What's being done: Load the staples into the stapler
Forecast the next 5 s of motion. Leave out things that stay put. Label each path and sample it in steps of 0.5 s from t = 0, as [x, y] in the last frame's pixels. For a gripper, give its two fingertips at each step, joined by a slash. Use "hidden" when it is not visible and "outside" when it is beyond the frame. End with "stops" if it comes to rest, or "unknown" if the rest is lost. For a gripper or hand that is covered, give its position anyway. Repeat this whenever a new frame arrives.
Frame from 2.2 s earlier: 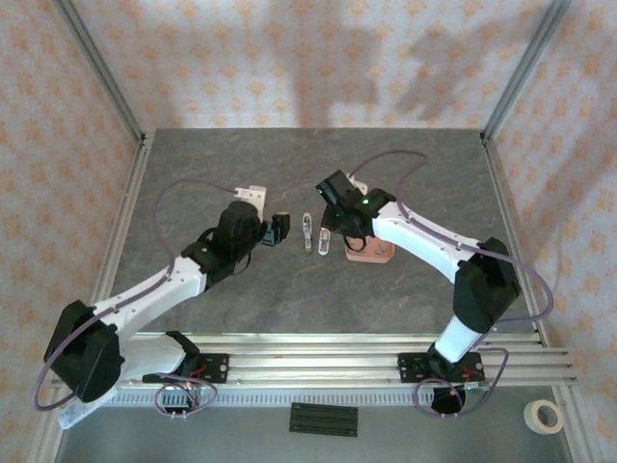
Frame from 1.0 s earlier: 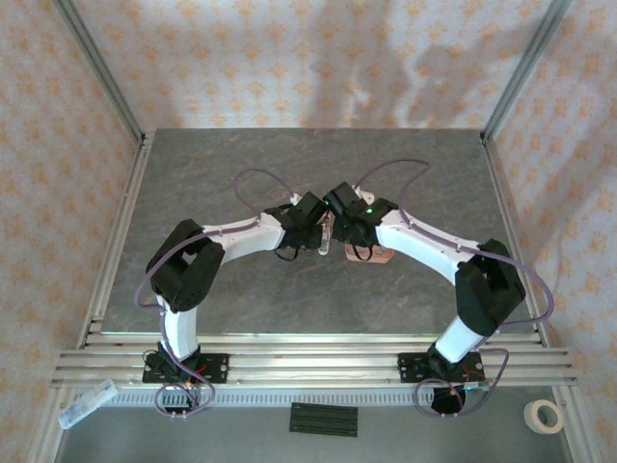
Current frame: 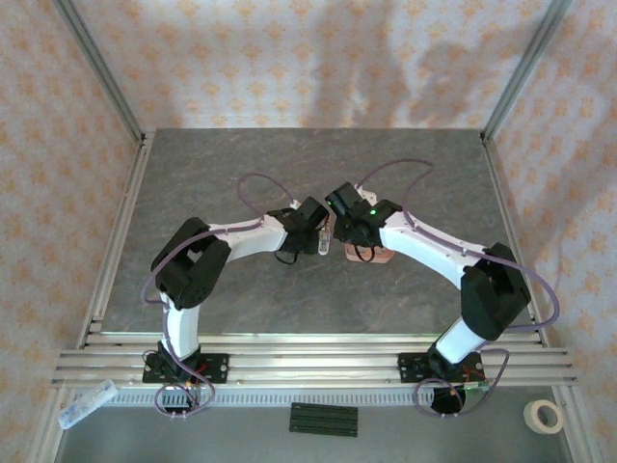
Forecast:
robot's left gripper: [298, 242]/[310, 243] [291, 232]/[313, 232] [267, 235]/[295, 233] [261, 230]/[289, 231] [255, 235]/[283, 236] [255, 234]/[284, 235] [255, 236]/[283, 237] [256, 236]/[284, 237] [260, 233]/[288, 233] [256, 235]/[284, 234] [249, 241]/[277, 239]
robot's right gripper: [344, 230]/[357, 233] [347, 225]/[361, 228] [362, 228]/[371, 231] [358, 228]/[368, 230] [362, 234]/[371, 235] [363, 237]/[371, 238] [364, 236]/[369, 237] [371, 234]/[375, 236] [368, 229]/[372, 230] [362, 224]/[367, 225] [339, 234]/[344, 234]

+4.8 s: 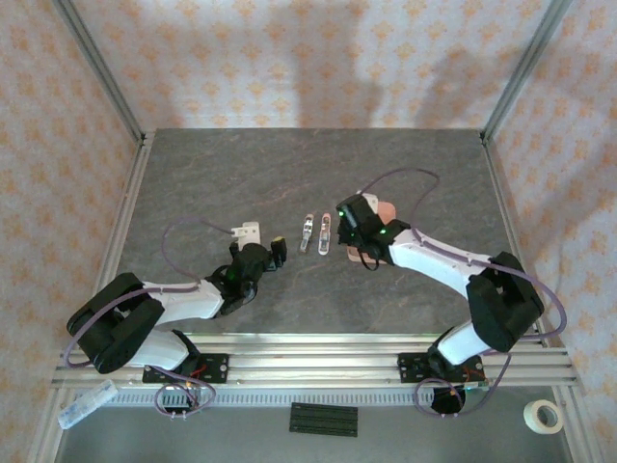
robot's right gripper: [348, 228]/[353, 229] [329, 240]/[333, 241] [321, 230]/[326, 230] [324, 232]/[328, 232] [323, 234]/[327, 235] [324, 238]/[329, 238] [324, 238]/[331, 239] [322, 230]/[332, 232] [327, 229]/[334, 231] [328, 239]/[331, 240] [328, 239]/[330, 240]

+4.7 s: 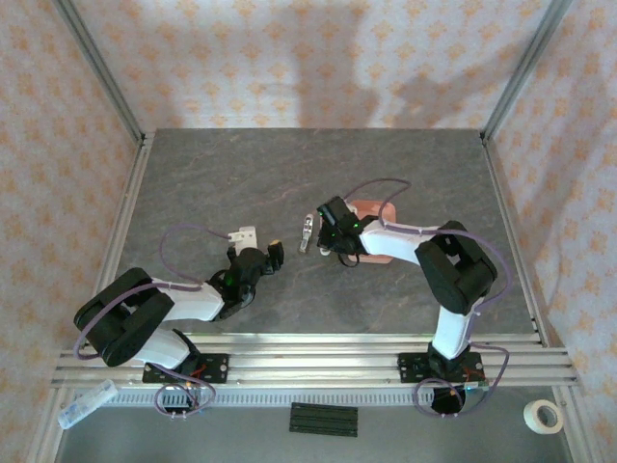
robot's left gripper: [248, 244]/[275, 242] [248, 243]/[275, 242] [250, 244]/[277, 242] [269, 233]/[286, 229] [291, 226]/[303, 223] [298, 231]/[307, 227] [299, 242]/[310, 239] [299, 247]/[312, 245] [299, 248]/[313, 246] [296, 244]/[312, 242] [287, 240]/[303, 238]
robot's right gripper: [328, 239]/[330, 240] [328, 241]/[331, 241] [329, 234]/[335, 236] [351, 208]/[360, 210] [346, 211]/[355, 213] [346, 210]/[355, 213] [346, 213]/[355, 215] [348, 215]/[358, 218] [355, 219]/[365, 222] [368, 224]/[375, 227] [358, 222]/[365, 226]

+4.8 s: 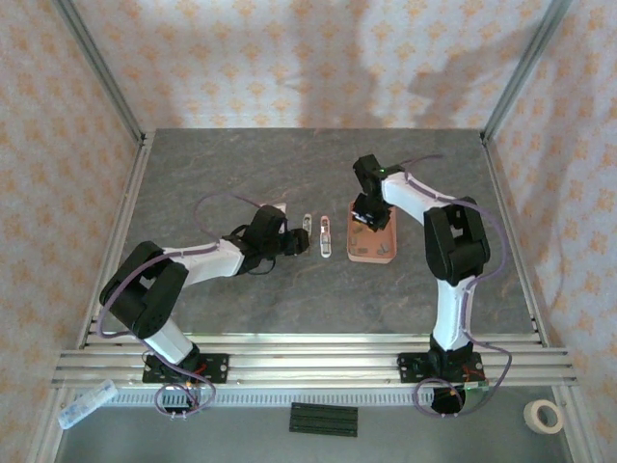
robot's left gripper: [289, 240]/[305, 238] [286, 240]/[303, 238] [285, 241]/[302, 239] [283, 243]/[300, 241] [283, 242]/[300, 240] [278, 244]/[295, 242] stops

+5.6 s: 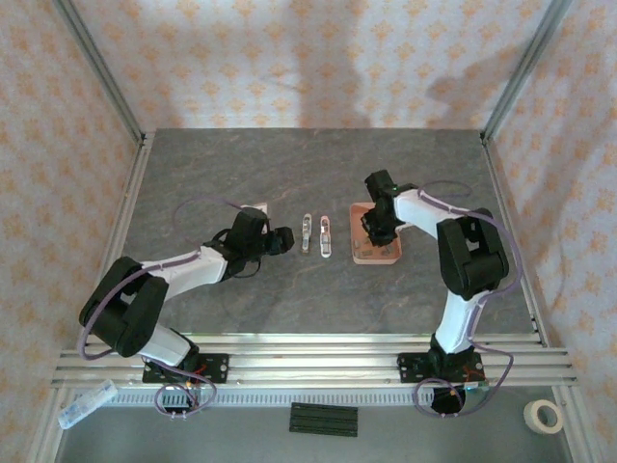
robot's left gripper: [272, 238]/[290, 236] [267, 244]/[285, 240] [266, 243]/[283, 239] [262, 243]/[280, 237] [259, 243]/[276, 237] [248, 246]/[265, 240] [237, 251]/[256, 244] [231, 254]/[250, 247] [229, 259]/[249, 252] stops
robot's right gripper: [370, 236]/[372, 240] [370, 230]/[373, 234] [371, 230]/[374, 234] [368, 226]/[371, 229] [360, 222]/[364, 225] [337, 224]/[342, 226] [313, 231]/[318, 232] [306, 236]/[311, 237] stops

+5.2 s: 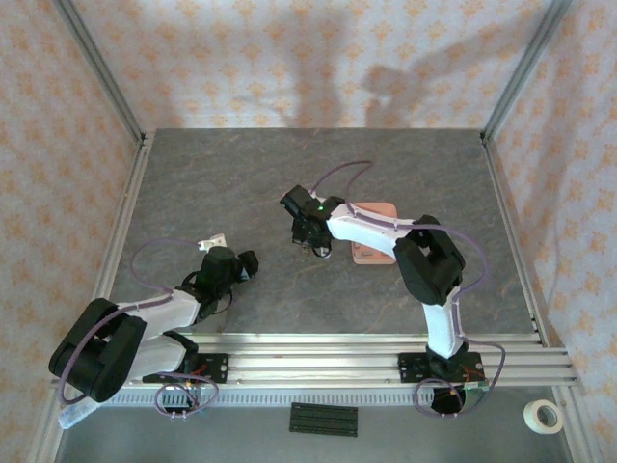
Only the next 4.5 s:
robot's left gripper: [230, 262]/[251, 255] [231, 261]/[251, 255] [231, 261]/[252, 255] [232, 261]/[252, 254] [232, 260]/[252, 254] [231, 256]/[251, 250] [234, 250]/[256, 245] [237, 241]/[260, 237] [245, 237]/[268, 235] [256, 230]/[278, 232]
robot's right gripper: [305, 237]/[309, 238] [305, 236]/[310, 237] [306, 238]/[311, 238] [306, 239]/[312, 240] [304, 240]/[315, 241] [304, 236]/[314, 238] [310, 232]/[321, 234] [320, 227]/[334, 231] [328, 222]/[345, 226] [333, 220]/[352, 226]

